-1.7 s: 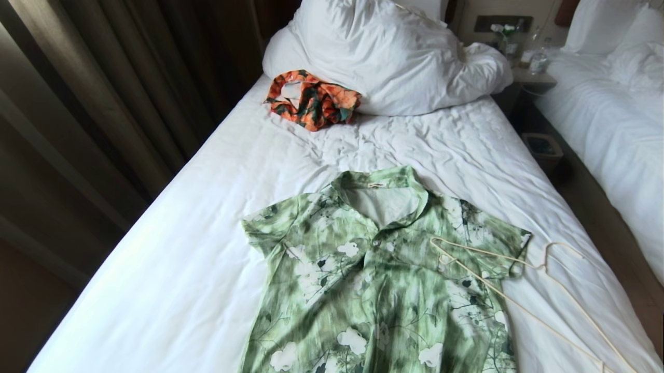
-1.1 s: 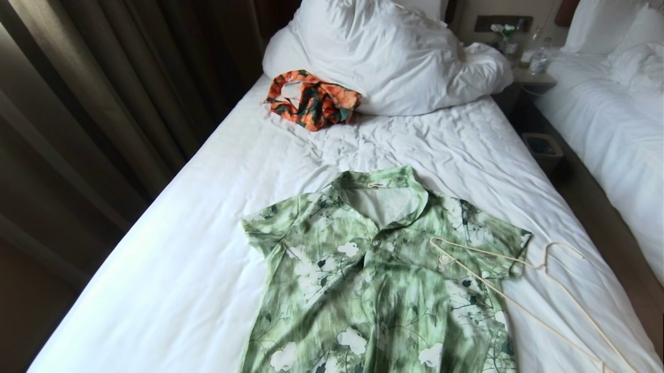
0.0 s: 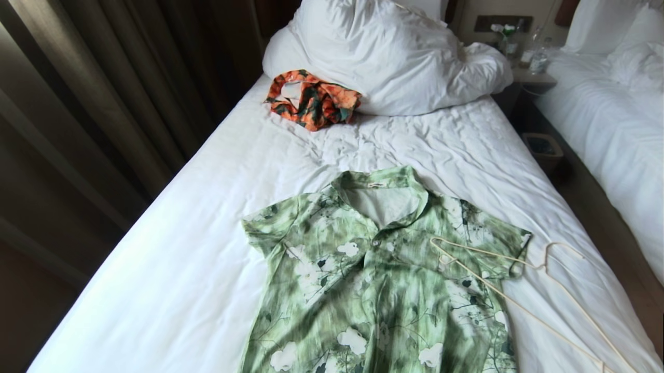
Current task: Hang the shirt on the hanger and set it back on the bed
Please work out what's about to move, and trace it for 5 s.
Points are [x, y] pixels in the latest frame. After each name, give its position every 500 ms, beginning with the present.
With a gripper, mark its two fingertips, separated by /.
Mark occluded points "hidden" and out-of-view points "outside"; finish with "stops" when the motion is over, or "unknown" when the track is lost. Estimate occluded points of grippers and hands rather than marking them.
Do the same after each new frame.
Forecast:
robot's right gripper: outside [586, 257]/[586, 258] [592, 286]/[592, 287] [624, 317]/[624, 317] [622, 308]/[628, 320] [598, 291]/[600, 307] [574, 286]/[574, 303] [551, 294]/[553, 306] [537, 295]/[537, 306] stops

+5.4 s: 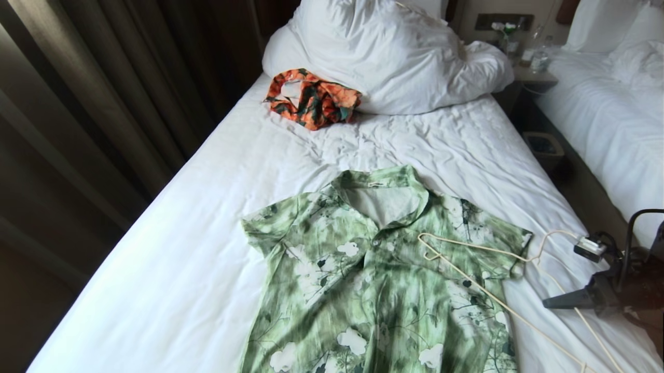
cream wire hanger: [529, 293] [540, 283] [545, 260] [533, 225] [523, 201] [525, 193] [534, 186] [539, 181] stops
robot's left gripper: outside outside outside outside outside outside outside [63, 341]/[65, 341] [199, 264]/[200, 264] [277, 218]/[278, 218] [331, 208]/[333, 207]
robot's right gripper: [540, 300]/[540, 301] [548, 293]/[548, 294] [558, 264]/[558, 264] [543, 234]/[543, 233] [547, 222]/[546, 221] [547, 209]/[547, 207] [564, 202]/[564, 200] [565, 200]/[565, 198] [563, 197]/[563, 194] [559, 196]/[559, 194] [555, 197]/[555, 195]

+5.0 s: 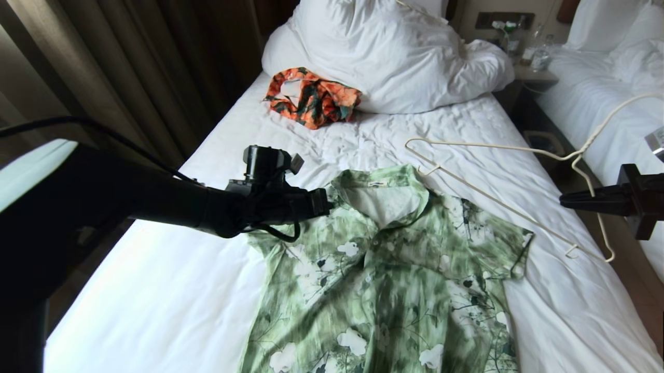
green floral shirt: [384, 282] [384, 282] [384, 282] [384, 282] [384, 280] [386, 280] [390, 280] [395, 283] [401, 288] stops
cream wire hanger: [534, 180] [538, 182] [538, 185] [536, 188] [522, 201] [500, 206] [479, 209] [471, 207] [467, 206] stops
robot's left gripper: [331, 208]/[333, 207] [337, 200]/[359, 195] [337, 196]/[359, 190] [347, 193]/[348, 193] [351, 186]/[352, 186] [367, 177]/[368, 177] [384, 172]/[385, 172] [430, 171]/[432, 171] [505, 182]/[507, 182] [513, 185]/[533, 185] [494, 218]/[571, 228]
robot's right gripper: [555, 197]/[555, 195] [557, 198]/[556, 196] [557, 200]/[556, 199] [555, 203]/[555, 201] [539, 213]/[539, 211] [520, 221]/[520, 220] [498, 223]/[498, 221] [488, 221]/[487, 219] [479, 221]/[479, 219] [483, 226]/[482, 223] [483, 226]/[482, 224]

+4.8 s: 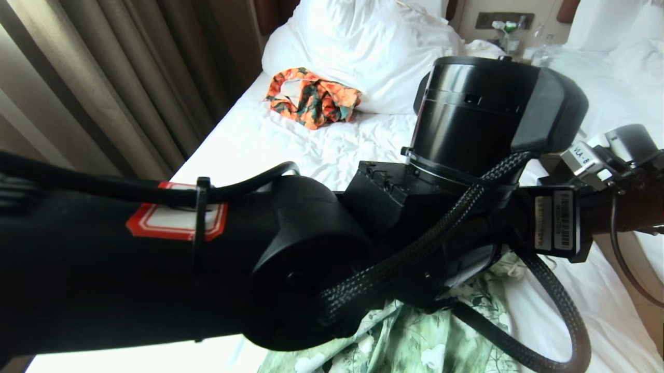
green floral shirt: [403, 292] [400, 291] [400, 290] [401, 290] [402, 292] [402, 293] [403, 294] [403, 295] [410, 297] [417, 297] [420, 295]
cream wire hanger: [463, 205] [462, 206] [461, 208] [460, 209] [457, 212] [455, 214] [454, 215] [453, 217] [452, 221] [451, 221] [442, 213]
robot's left gripper: [500, 201]/[557, 204] [482, 248]/[581, 272] [450, 272]/[529, 302] [404, 243]/[405, 243] [400, 203]/[423, 217] [403, 205]/[441, 231] [413, 205]/[456, 234] [425, 220]/[453, 243] [437, 228]/[440, 231] [439, 221]/[442, 224] [441, 219]/[446, 222]
robot's right gripper: [484, 226]/[483, 223] [480, 226]/[479, 224] [480, 226]/[479, 224] [481, 226]/[480, 224] [479, 225]/[478, 222] [478, 226]/[477, 223] [477, 227]/[476, 225] [475, 228]/[475, 226] [475, 226]/[474, 224] [487, 240]/[478, 209] [545, 176]/[528, 153]

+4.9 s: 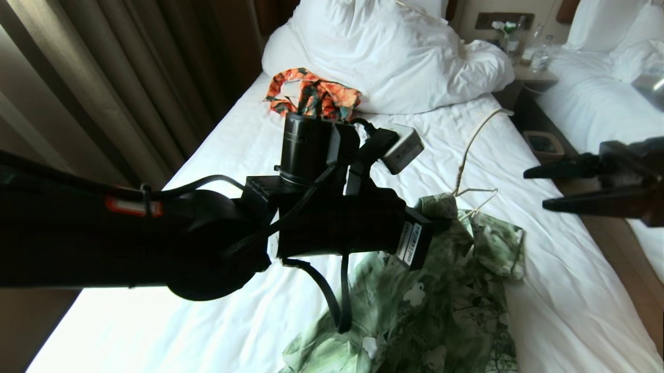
green floral shirt: [421, 295] [413, 289] [408, 282] [402, 275] [401, 273] [400, 272] [400, 272] [400, 272] [405, 275] [410, 280] [416, 283]
cream wire hanger: [444, 216] [432, 198] [424, 179] [417, 161] [417, 156] [418, 154] [418, 153] [419, 152] [422, 167] [425, 184] [429, 202]
robot's left gripper: [442, 219]/[446, 222] [433, 208]/[438, 211] [426, 190]/[431, 193] [419, 176]/[424, 179] [418, 172]/[424, 174] [421, 170]/[426, 173] [420, 169]/[426, 171] [420, 168]/[426, 171] [416, 162]/[421, 164] [414, 182]/[420, 185] [428, 218]/[434, 221]
robot's right gripper: [538, 200]/[519, 169] [542, 127]/[573, 139] [565, 193]/[580, 193] [544, 221]/[545, 221] [485, 214]/[505, 223] [456, 206]/[488, 222] [433, 207]/[470, 222] [428, 212]/[457, 224] [443, 215]/[444, 215] [473, 197]/[473, 197] [489, 180]/[490, 181]

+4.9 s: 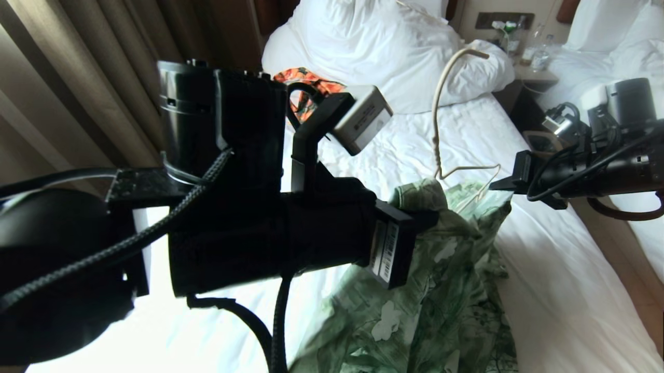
green floral shirt: [415, 284] [426, 276] [438, 270] [451, 265] [463, 260] [476, 257] [486, 251] [482, 245] [472, 246] [476, 247] [482, 245]
cream wire hanger: [427, 200] [437, 218] [451, 225] [468, 226] [485, 228] [499, 206] [509, 182] [511, 165] [512, 156] [524, 155] [538, 152]
robot's left gripper: [426, 212]/[432, 215] [435, 237]/[441, 240] [445, 255]/[451, 259] [454, 249]/[461, 252] [490, 267]/[497, 271] [515, 241]/[522, 244] [510, 193]/[517, 195] [513, 178]/[520, 179] [517, 166]/[525, 168] [521, 178]/[529, 179] [547, 176]/[557, 177]
robot's right gripper: [488, 183]/[488, 183] [495, 162]/[496, 162] [493, 138]/[494, 139] [485, 117]/[485, 117] [489, 109]/[489, 109] [505, 119]/[506, 119] [561, 143]/[561, 143] [593, 132]/[593, 128] outside/[658, 68] [628, 92]/[628, 92] [598, 95]/[611, 68]

